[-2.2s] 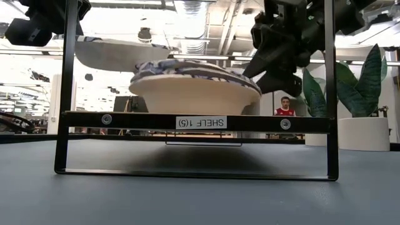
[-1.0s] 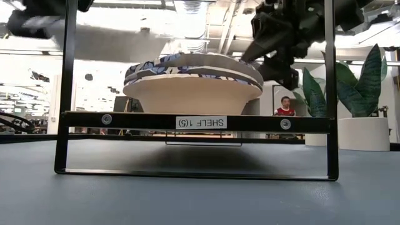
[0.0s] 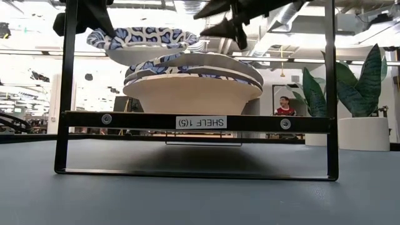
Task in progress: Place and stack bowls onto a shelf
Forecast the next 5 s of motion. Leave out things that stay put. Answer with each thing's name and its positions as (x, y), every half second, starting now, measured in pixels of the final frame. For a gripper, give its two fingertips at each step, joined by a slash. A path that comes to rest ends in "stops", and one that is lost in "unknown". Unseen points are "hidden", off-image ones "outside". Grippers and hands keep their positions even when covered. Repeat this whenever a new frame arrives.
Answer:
blue-patterned paper bowl: (144, 46) (153, 46) (168, 38) (183, 29) (193, 35) (198, 55) (199, 64) (194, 67) stops
robot's left gripper: (115, 37)/(115, 37) (124, 38)/(124, 38) (129, 40)/(129, 40) (127, 28)/(130, 17) (115, 24)/(120, 8) (114, 26)/(120, 12) (115, 27)/(121, 13) (116, 27)/(121, 14) (117, 16)/outside (115, 3)/outside outside
robot's right gripper: (195, 16)/(200, 32) (189, 28)/(195, 43) (190, 36)/(192, 43) (196, 33)/(196, 33) (223, 45)/(223, 46) (227, 64)/(227, 65) (226, 84)/(228, 87) (218, 77)/(226, 89) (224, 19)/(230, 40) outside outside

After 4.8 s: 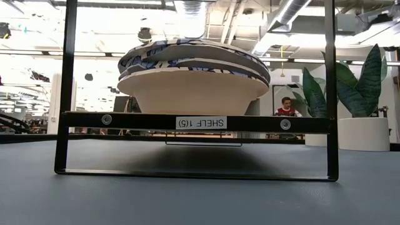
robot's left gripper: outside outside outside (86, 18)/outside (96, 47)/(82, 27) (100, 58)/(88, 42) (99, 57)/(85, 44) stops
robot's right gripper: outside outside outside (344, 2)/(325, 20) (343, 12)/(324, 28) (340, 39)/(323, 52) (340, 43)/(323, 56) stops

